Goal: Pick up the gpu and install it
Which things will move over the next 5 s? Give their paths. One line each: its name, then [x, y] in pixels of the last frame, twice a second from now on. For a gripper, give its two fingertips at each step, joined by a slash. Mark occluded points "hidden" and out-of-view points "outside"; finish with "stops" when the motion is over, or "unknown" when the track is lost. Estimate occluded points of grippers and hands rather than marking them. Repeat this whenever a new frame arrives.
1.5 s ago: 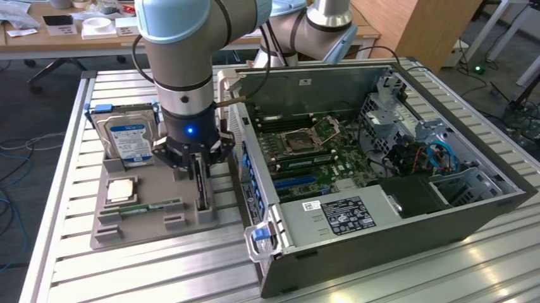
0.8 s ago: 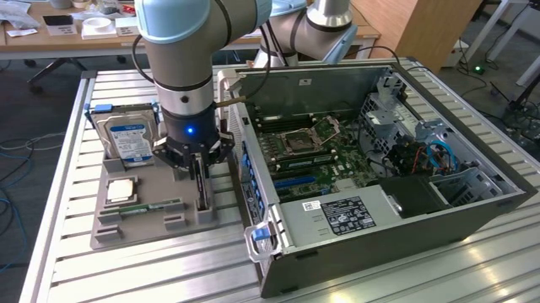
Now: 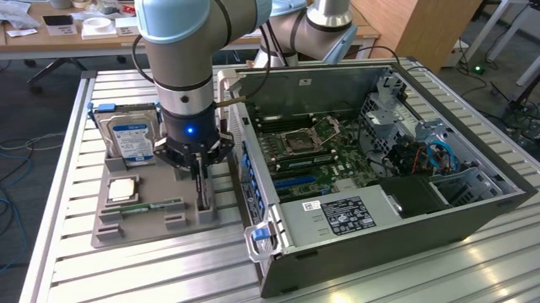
graphics card: [201, 180] [201, 180] [201, 180] [201, 180] [201, 180] [200, 176] [198, 166] [198, 159] [197, 152] [196, 145] [194, 136]
gripper: [204, 175]/[195, 176] [204, 175]/[195, 176] [204, 175]/[195, 176] [204, 175]/[195, 176] [204, 175]/[195, 176] [204, 173]/[195, 174] [203, 163]/[194, 164] [202, 155]/[193, 157] [201, 149]/[192, 150] [201, 142]/[191, 144] [200, 135]/[190, 136]

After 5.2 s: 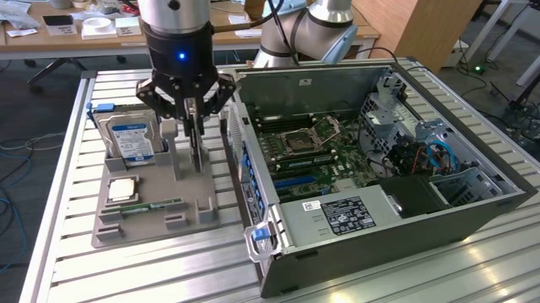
graphics card: [194, 133] [193, 126] [193, 118] [192, 111] [192, 103] [192, 101] [192, 100] [192, 100] [193, 100] [197, 99] [202, 99]
gripper: [200, 132]/[189, 133] [199, 124]/[188, 125] [198, 115]/[187, 116] [197, 109]/[186, 110] [197, 103]/[185, 104] [197, 101]/[185, 102] [197, 101]/[185, 102] [197, 101]/[185, 102] [199, 100]/[187, 101] [203, 100]/[191, 101] [207, 100]/[195, 100]

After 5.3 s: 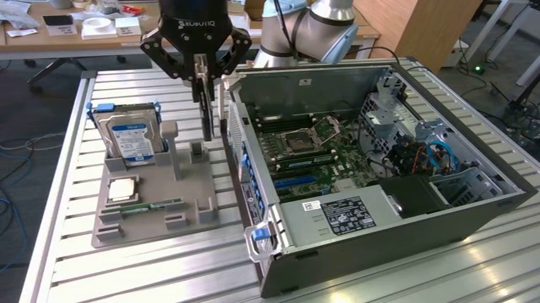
graphics card: [205, 98] [210, 98] [215, 98] [220, 98] [224, 98] [229, 97] [235, 97] [243, 96] [249, 96] [254, 96] [259, 95]
gripper: [210, 99]/[198, 100] [214, 99]/[203, 100] [218, 99]/[207, 99] [223, 98]/[212, 99] [227, 98]/[216, 99] [232, 97]/[221, 98] [237, 97]/[226, 97] [244, 96]/[233, 97] [250, 95]/[240, 96] [256, 95]/[245, 95] [260, 94]/[250, 95]

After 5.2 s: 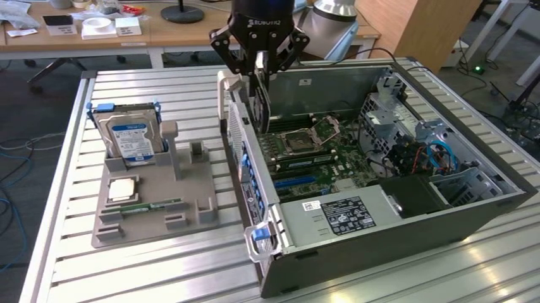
graphics card: [261, 95] [264, 95] [267, 95] [271, 95] [275, 95] [279, 95] [284, 94] [288, 93] [291, 93] [294, 93] [300, 92]
gripper: [261, 94]/[251, 95] [265, 93]/[254, 94] [267, 93]/[257, 94] [271, 93]/[261, 93] [275, 92]/[265, 93] [279, 92]/[269, 93] [283, 91]/[273, 92] [286, 91]/[277, 92] [290, 91]/[280, 91] [293, 90]/[283, 91] [298, 90]/[288, 91]

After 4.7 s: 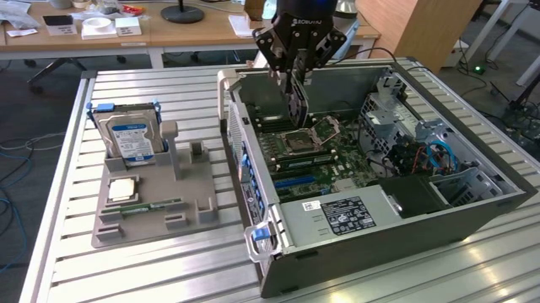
graphics card: [297, 93] [302, 92] [306, 92] [311, 92] [316, 91] [318, 91] [319, 91] [319, 91] [319, 91] [321, 90] [324, 90]
gripper: [294, 90]/[285, 91] [300, 90]/[290, 90] [304, 89]/[295, 90] [309, 89]/[299, 90] [313, 88]/[303, 89] [316, 88]/[307, 89] [317, 88]/[308, 89] [317, 88]/[308, 89] [317, 88]/[308, 89] [319, 88]/[310, 89] [322, 88]/[312, 88]

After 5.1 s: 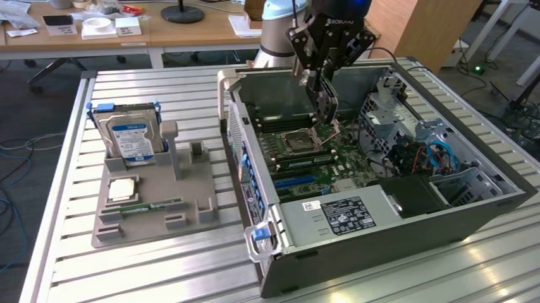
graphics card: [325, 90] [330, 90] [335, 90] [340, 89] [342, 89] [344, 89] [346, 89] [348, 88] stops
gripper: [322, 88]/[313, 88] [327, 87]/[318, 88] [332, 87]/[324, 87] [337, 86]/[328, 87] [341, 86]/[332, 87] [342, 86]/[334, 87] [343, 86]/[334, 87] [345, 86]/[336, 87] stops

